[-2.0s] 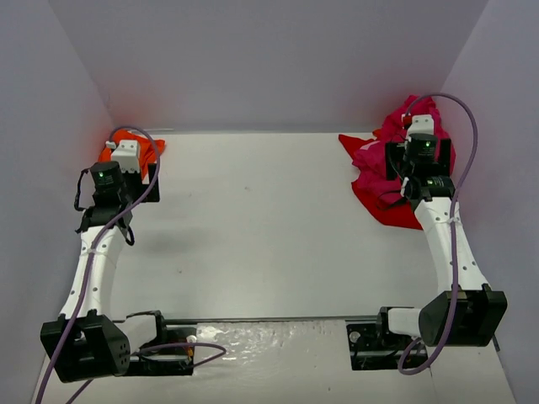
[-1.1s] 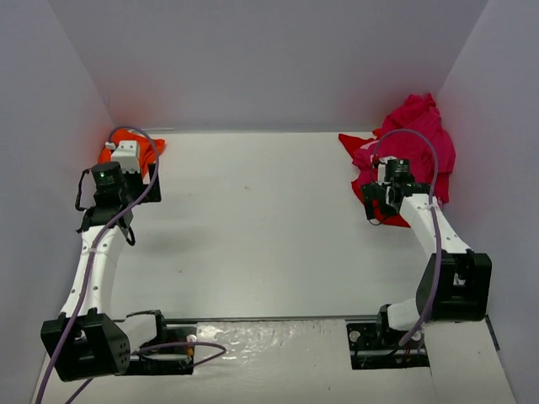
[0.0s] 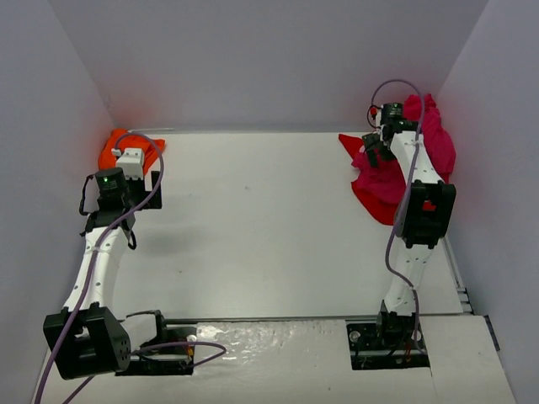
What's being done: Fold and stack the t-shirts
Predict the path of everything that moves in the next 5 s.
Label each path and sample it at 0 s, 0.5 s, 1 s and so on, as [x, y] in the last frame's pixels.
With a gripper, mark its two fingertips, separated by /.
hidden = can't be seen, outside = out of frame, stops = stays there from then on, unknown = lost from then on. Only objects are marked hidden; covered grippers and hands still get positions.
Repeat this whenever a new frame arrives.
crimson t-shirt: [398, 171] [398, 171] [398, 169] [399, 165] [402, 149] [395, 172] [394, 172] [394, 172] [394, 172] [395, 171] [411, 138]
right gripper: [373, 167]/[391, 161] [370, 190]/[387, 181] [371, 182]/[383, 176] [379, 159]/[383, 158] [365, 138]/[372, 139] [349, 188]/[371, 174] [365, 174]/[382, 166] [380, 177]/[386, 176] [374, 179]/[389, 172] [377, 178]/[385, 175] [410, 107]/[414, 107]

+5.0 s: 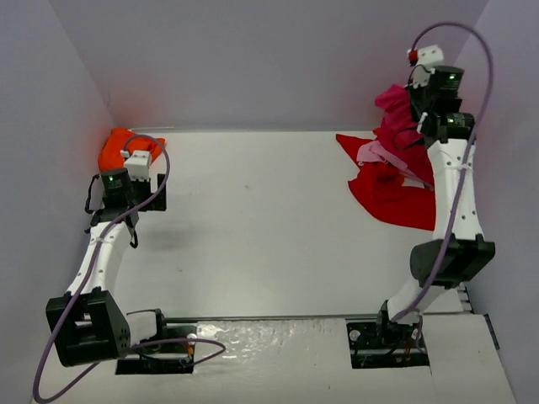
crimson t-shirt: [413, 135] [386, 151] [332, 203] [308, 234] [303, 247] [303, 247] [295, 249] [279, 253] [280, 209] [277, 189] [277, 189]
left gripper: [129, 174]/[162, 173] [129, 176]/[162, 175] [129, 177]/[162, 176] [130, 178]/[163, 178] [172, 171]/[202, 179] [188, 174]/[215, 186] [197, 178]/[223, 192] [201, 178]/[224, 193] [194, 164]/[220, 177] [198, 158]/[224, 169] [226, 154]/[247, 170]
right gripper: [413, 101]/[417, 101] [394, 115]/[399, 116] [327, 173]/[331, 177] [331, 183]/[348, 168] [321, 180]/[337, 194] [314, 208]/[332, 222] [297, 209]/[311, 220] [266, 201]/[272, 206] [275, 158]/[282, 158] [320, 176]/[336, 166] [374, 167]/[395, 157]

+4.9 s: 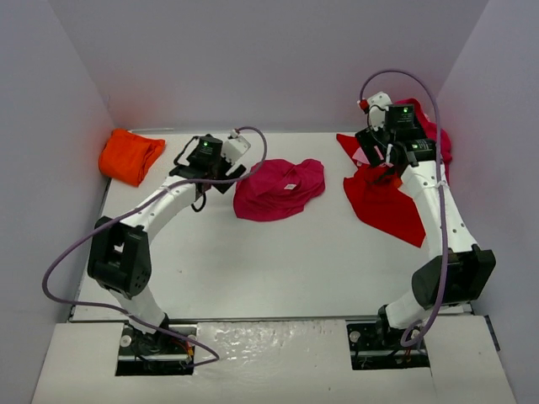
crimson t-shirt: [277, 189] [277, 189] [277, 189] [277, 189] [250, 159] [179, 218] [190, 234] [246, 199] [203, 204] [165, 209] [197, 200]
left gripper: [222, 151]/[244, 167] [243, 165]/[259, 179] [264, 178]/[273, 190] [277, 173]/[280, 177] [199, 110]/[204, 114] [156, 130]/[161, 134] [196, 141]/[201, 145] [242, 128]/[247, 131] [198, 147]/[202, 150] [158, 165]/[162, 167] [229, 169]/[233, 172]
right gripper: [374, 166]/[395, 156] [374, 173]/[395, 163] [373, 181]/[395, 171] [372, 187]/[393, 177] [365, 192]/[385, 181] [348, 213]/[367, 199] [347, 221]/[365, 207] [345, 223]/[363, 209] [334, 221]/[350, 206] [317, 220]/[332, 204] [329, 205]/[345, 191]

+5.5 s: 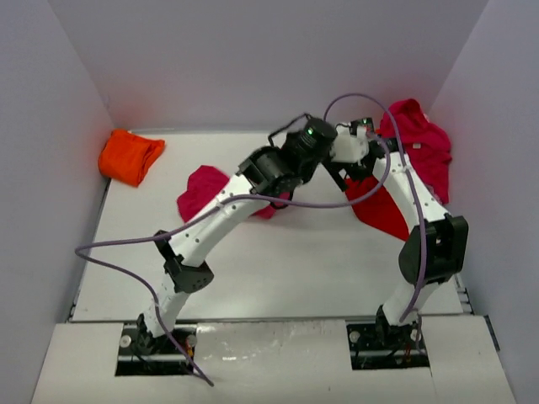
crimson t-shirt: [229, 192] [217, 186] [172, 227] [172, 227] [171, 227] [171, 227] [170, 227] [170, 227] [170, 227] [190, 209] [194, 215]
left gripper: [300, 173]/[304, 176] [105, 99]/[149, 147] [170, 138]/[202, 183] [193, 147]/[226, 190] [203, 174]/[223, 210] [213, 201]/[221, 229] [220, 221]/[219, 244] [216, 218]/[218, 240] [213, 220]/[216, 238] [215, 145]/[220, 149] [177, 96]/[210, 132]
right gripper: [344, 191]/[361, 178] [340, 198]/[358, 185] [341, 203]/[359, 189] [340, 209]/[358, 195] [341, 212]/[358, 198] [341, 215]/[359, 201] [342, 218]/[359, 204] [343, 221]/[359, 207] [343, 222]/[360, 208] [342, 220]/[359, 206] [330, 223]/[345, 209]

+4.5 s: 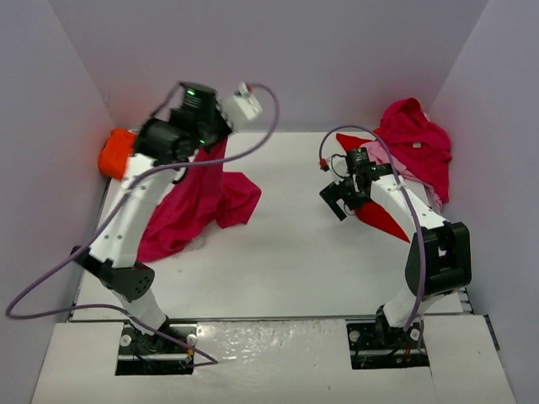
crimson t-shirt: [192, 207] [194, 215] [195, 216] [195, 216] [195, 216] [195, 216] [195, 216] [195, 216] [203, 217] [225, 217] [247, 218]
left gripper: [216, 138]/[221, 141] [174, 94]/[209, 131] [204, 152]/[233, 184] [186, 175]/[203, 186] [189, 189]/[205, 194] [188, 196]/[205, 199] [188, 197]/[204, 199] [193, 194]/[202, 196] [194, 189]/[197, 190] [187, 181]/[190, 182] [180, 174]/[184, 174]
right gripper: [342, 220]/[359, 206] [329, 223]/[344, 209] [325, 226]/[339, 212] [325, 226]/[339, 212] [324, 229]/[339, 215] [324, 230]/[339, 216] [324, 231]/[339, 216] [324, 232]/[338, 217] [324, 232]/[338, 217] [325, 230]/[339, 216] [327, 228]/[341, 214]

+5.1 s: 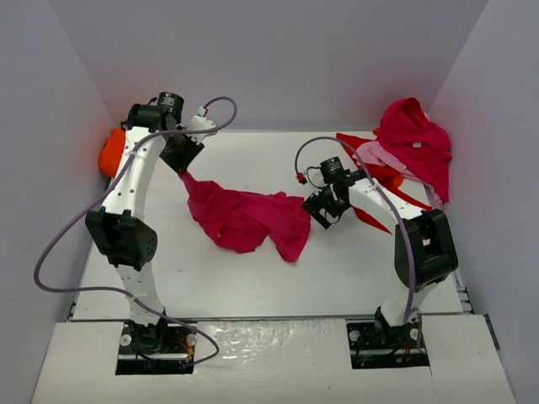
crimson t-shirt: [250, 218] [249, 220] [248, 221] [248, 221] [246, 218] [218, 203] [191, 195] [195, 194] [234, 193] [249, 251] [248, 255]
left gripper: [179, 173]/[183, 173] [166, 177]/[181, 188] [154, 207]/[169, 208] [165, 229]/[177, 223] [163, 211]/[169, 209] [138, 151]/[141, 150] [142, 153]/[146, 152] [174, 143]/[178, 143] [149, 157]/[154, 159] [186, 191]/[191, 193] [181, 197]/[185, 198]
right gripper: [327, 228]/[341, 214] [323, 218]/[337, 203] [312, 220]/[326, 206] [311, 222]/[324, 208] [310, 223]/[324, 208] [306, 225]/[318, 211] [292, 220]/[304, 206] [292, 224]/[302, 209] [302, 223]/[313, 208] [304, 214]/[316, 199] [302, 234]/[313, 217]

